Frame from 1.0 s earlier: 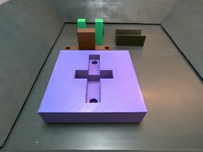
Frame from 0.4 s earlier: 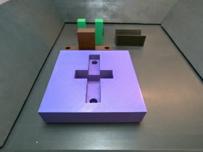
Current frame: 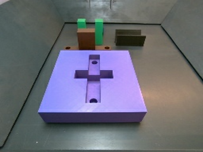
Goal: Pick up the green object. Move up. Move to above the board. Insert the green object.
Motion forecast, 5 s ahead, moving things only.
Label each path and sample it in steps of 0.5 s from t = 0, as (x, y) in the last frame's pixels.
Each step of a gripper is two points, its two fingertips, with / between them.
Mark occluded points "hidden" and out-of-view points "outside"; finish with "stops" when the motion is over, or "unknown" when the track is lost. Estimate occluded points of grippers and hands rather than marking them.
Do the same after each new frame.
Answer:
green U-shaped block: (90, 32) (90, 32) (90, 32) (90, 32) (91, 32) (92, 31) (93, 31) (95, 30) (95, 20) hidden hidden
gripper: (110, 8)/(90, 8) (115, 14)/(95, 14) (114, 17)/(93, 17) (112, 26)/(92, 25) (108, 30)/(96, 29) (107, 28)/(99, 28) (107, 29)/(99, 29) (107, 28)/(99, 28) (108, 17)/(99, 17) outside outside

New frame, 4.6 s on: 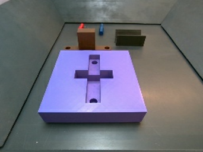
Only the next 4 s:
green U-shaped block: hidden hidden hidden hidden (97, 16) (111, 45) (110, 53) (100, 57) (92, 58)
gripper: outside outside outside outside (126, 11)/(106, 12) (137, 42)/(120, 43) (133, 48)/(117, 49) (123, 55)/(107, 56) (114, 56)/(98, 56)

